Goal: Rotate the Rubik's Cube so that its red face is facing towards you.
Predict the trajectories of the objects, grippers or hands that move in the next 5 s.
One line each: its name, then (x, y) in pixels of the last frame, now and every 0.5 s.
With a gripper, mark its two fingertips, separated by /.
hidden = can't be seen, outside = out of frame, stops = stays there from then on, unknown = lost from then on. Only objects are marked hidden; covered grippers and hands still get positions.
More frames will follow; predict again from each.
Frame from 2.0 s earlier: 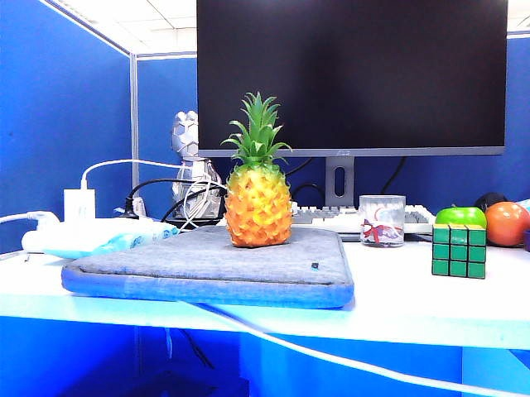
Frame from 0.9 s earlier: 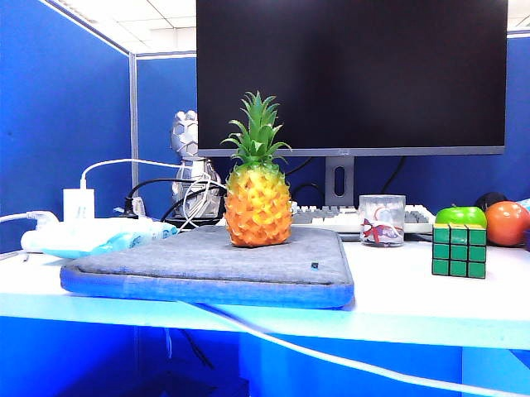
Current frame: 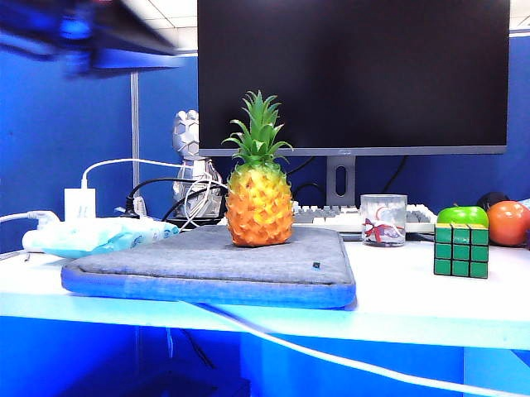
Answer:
robot's left gripper: (180, 66)/(185, 56) (275, 137)/(280, 131) (320, 175)/(323, 172) (333, 175)/(337, 174) (336, 169)/(340, 168) (344, 154)/(349, 152) (349, 153)/(354, 152) (350, 155)/(355, 152) (356, 152)/(361, 149) stops
robot's right gripper: outside outside outside (454, 157)/(492, 170) (478, 205)/(480, 206) (466, 240)/(467, 241) (466, 237)/(467, 237) (478, 233)/(479, 233) (497, 219)/(498, 219) (485, 194)/(486, 194) (422, 187)/(423, 187)

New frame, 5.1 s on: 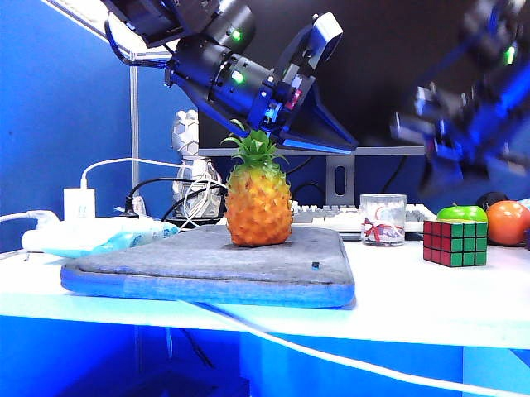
robot's left gripper: (359, 151)/(364, 148) (359, 154)/(364, 151) (358, 156)/(363, 153) (358, 157)/(363, 154) (358, 157)/(363, 154) (357, 157)/(363, 154) (358, 156)/(364, 153) (383, 135)/(383, 134) (315, 65)/(315, 65) (224, 76)/(224, 76) (228, 112)/(228, 112)
robot's right gripper: (423, 195)/(424, 195) (448, 241)/(449, 241) (508, 248)/(509, 248) (486, 211)/(487, 212) (483, 228)/(484, 228) (486, 255)/(487, 255) (498, 255)/(499, 255) outside outside outside outside

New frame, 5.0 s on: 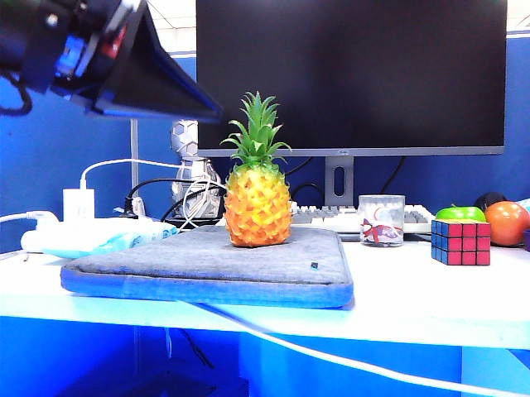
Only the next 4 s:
robot's left gripper: (228, 113)/(228, 113) (229, 148)/(229, 148) (227, 118)/(227, 118) (220, 106)/(220, 106) (102, 7)/(103, 7) outside outside stops

